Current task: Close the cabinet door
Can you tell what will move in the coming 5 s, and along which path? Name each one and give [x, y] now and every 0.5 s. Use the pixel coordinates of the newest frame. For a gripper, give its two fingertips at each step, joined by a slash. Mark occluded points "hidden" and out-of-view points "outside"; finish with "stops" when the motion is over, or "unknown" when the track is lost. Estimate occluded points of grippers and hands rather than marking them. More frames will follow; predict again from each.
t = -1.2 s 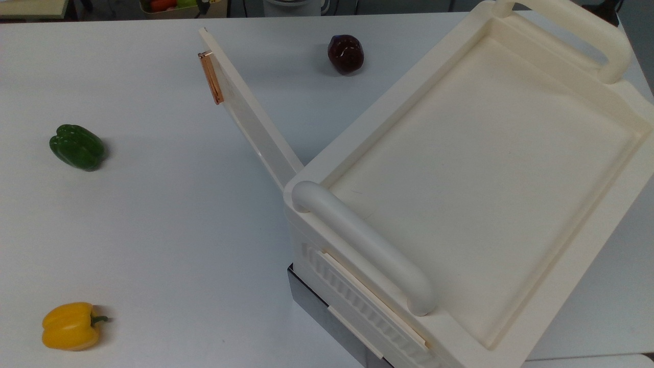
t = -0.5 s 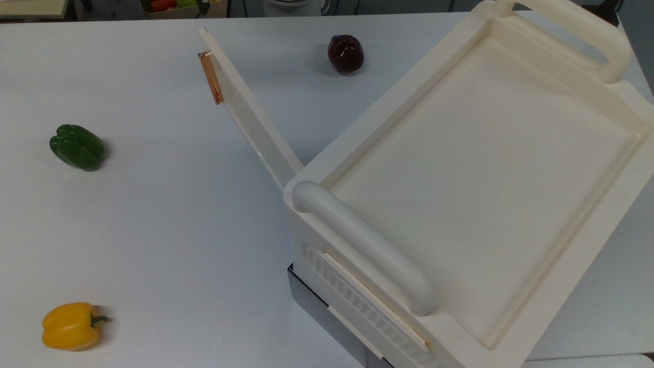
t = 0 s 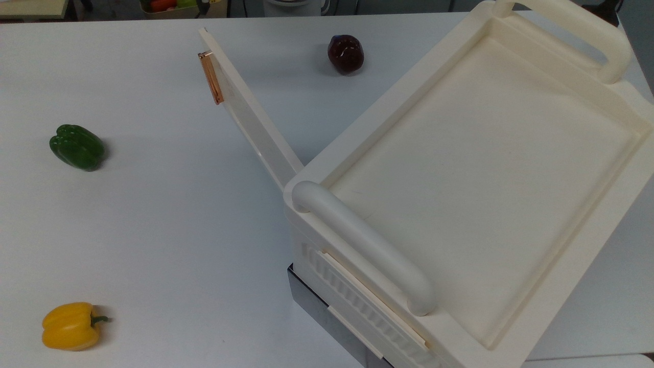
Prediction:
white cabinet door with copper handle: [250, 114] [250, 114] [250, 114] [250, 114] [250, 114] [250, 114] [289, 106] [323, 100] [341, 101] [362, 106] hidden
gripper: [155, 2]/[205, 14] [163, 10]/[200, 16] [178, 15]/[178, 15] [138, 32]/[139, 32] [128, 73]/[128, 73] [165, 103]/[166, 103] [212, 108]/[212, 108] [274, 110]/[275, 110] [318, 109]/[319, 109] [358, 114]/[358, 114] [386, 130]/[387, 130]

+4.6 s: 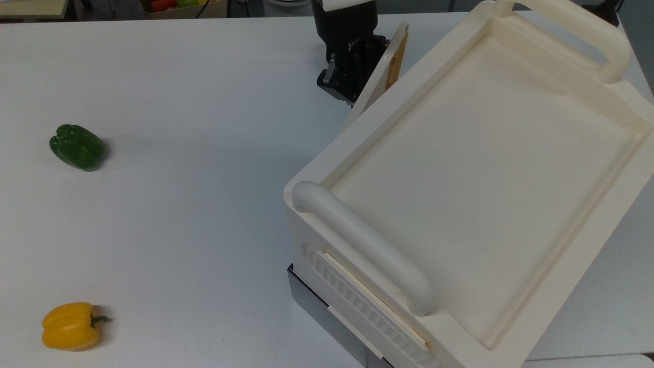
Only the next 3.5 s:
gripper: [363, 116]/[364, 116] [391, 133]/[391, 133] [397, 135]/[397, 134] [390, 133]/[391, 132] [304, 94]/[304, 94] [210, 65]/[212, 65] [167, 45]/[199, 50] [148, 33]/[201, 43]

